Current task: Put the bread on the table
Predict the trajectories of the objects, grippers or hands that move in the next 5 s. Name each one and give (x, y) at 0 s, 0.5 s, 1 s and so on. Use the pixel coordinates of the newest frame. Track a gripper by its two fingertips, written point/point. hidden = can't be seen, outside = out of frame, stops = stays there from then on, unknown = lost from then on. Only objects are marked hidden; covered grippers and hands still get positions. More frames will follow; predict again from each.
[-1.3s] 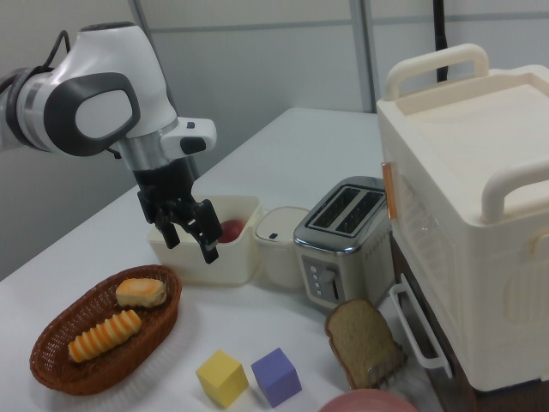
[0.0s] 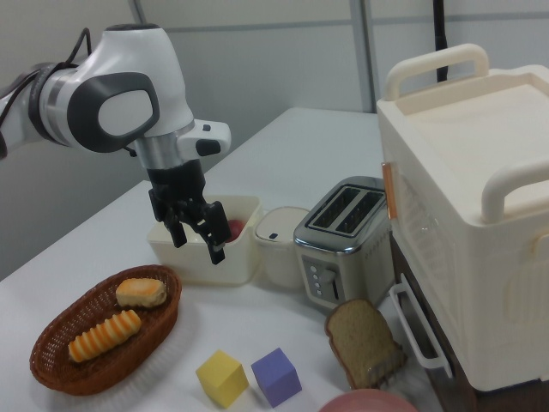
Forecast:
long striped bread roll: (105, 336) (105, 336) (105, 336) (105, 336) (105, 336) (105, 336) (105, 336) (105, 336) (105, 336) (105, 337) (118, 327)
gripper: (219, 261)/(184, 246) (219, 262)/(185, 247) (221, 271)/(187, 256) (216, 273)/(182, 259) (176, 271)/(150, 255) (115, 284)/(87, 273) (112, 322)/(87, 312) (125, 324)/(99, 315) (119, 328)/(94, 320) (121, 334)/(107, 330) (120, 327)/(117, 326)

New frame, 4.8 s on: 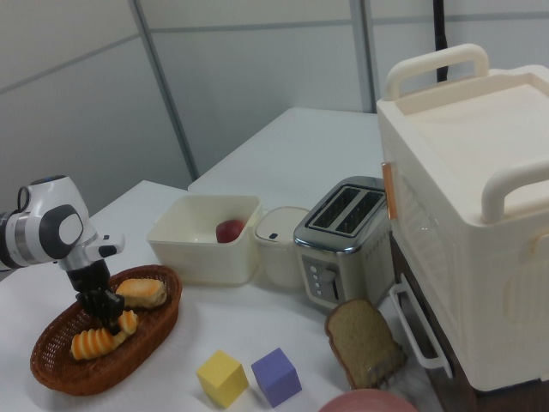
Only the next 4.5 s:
long striped bread roll: (105, 337) (137, 313) (169, 289) (196, 272) (211, 276) (237, 292) (263, 312) (265, 315) stops
gripper: (116, 333)/(113, 332) (129, 296)/(126, 295) (158, 276)/(155, 275) (209, 265)/(205, 263) (225, 271)/(222, 270) (231, 274)/(223, 269) (234, 276)/(213, 261) (229, 271)/(209, 258) (229, 247)/(202, 227) (256, 256)/(227, 227)

